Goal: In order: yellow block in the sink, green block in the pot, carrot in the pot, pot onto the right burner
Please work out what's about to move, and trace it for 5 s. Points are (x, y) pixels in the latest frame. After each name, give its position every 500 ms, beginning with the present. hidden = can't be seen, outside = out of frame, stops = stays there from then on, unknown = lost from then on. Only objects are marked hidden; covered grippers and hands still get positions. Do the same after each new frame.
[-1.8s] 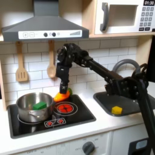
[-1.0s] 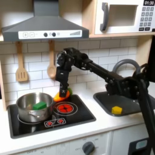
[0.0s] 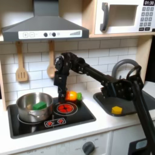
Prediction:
orange toy carrot: (71, 96) (72, 96) (72, 96) (72, 96) (72, 94) (72, 92) (71, 88) (68, 87) (62, 83) (55, 82) (48, 81)
gripper: (60, 95) (61, 98) (63, 98) (70, 96) (73, 96) (73, 94) (71, 89) (68, 87) (63, 85) (55, 80) (49, 82)

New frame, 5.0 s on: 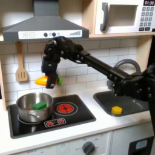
orange toy carrot: (48, 81) (43, 83) (36, 89) (33, 92) (32, 93) (32, 98) (32, 99) (31, 103) (32, 106) stops
gripper: (49, 82) (43, 84) (37, 89) (33, 92) (33, 94) (33, 99) (33, 99) (34, 97) (37, 88) (39, 87) (42, 95)

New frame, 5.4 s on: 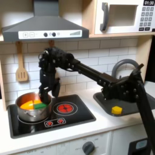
orange toy carrot: (32, 105) (32, 105) (32, 105) (31, 105) (31, 106) (30, 106) (30, 106) (32, 113) (31, 114) (33, 113) (39, 110)
steel pot: (34, 107) (34, 107) (34, 107) (33, 107) (33, 108) (32, 108) (32, 108) (35, 114) (35, 115) (39, 114) (45, 111)
green block: (40, 106) (41, 106) (40, 106) (40, 107) (39, 107) (39, 107) (39, 106) (43, 113) (44, 114) (48, 113) (53, 111)
gripper: (50, 97) (53, 97) (49, 99) (47, 99) (47, 102) (46, 102) (47, 102) (48, 108) (48, 107) (52, 106) (63, 104)

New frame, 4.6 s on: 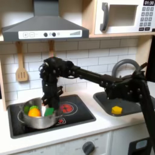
orange toy carrot: (34, 112) (41, 110) (47, 107) (54, 105) (58, 103) (62, 102) (62, 101) (62, 101) (63, 101) stops
steel pot: (40, 113) (46, 111) (52, 108) (58, 106) (62, 105) (65, 104) (66, 102) stops
green block: (49, 112) (54, 110) (60, 108) (65, 106) (68, 105) (71, 104) (73, 102) stops
gripper: (54, 105) (65, 104) (67, 102) (71, 99) (75, 99) (79, 98) (78, 97) (78, 96) (78, 96) (78, 97) (78, 93)

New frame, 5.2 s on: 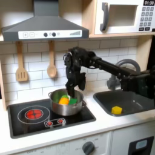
gripper: (76, 91) (76, 85) (81, 86) (88, 86) (90, 87) (90, 87) (90, 87) (93, 86) (95, 86) (88, 85) (82, 88)

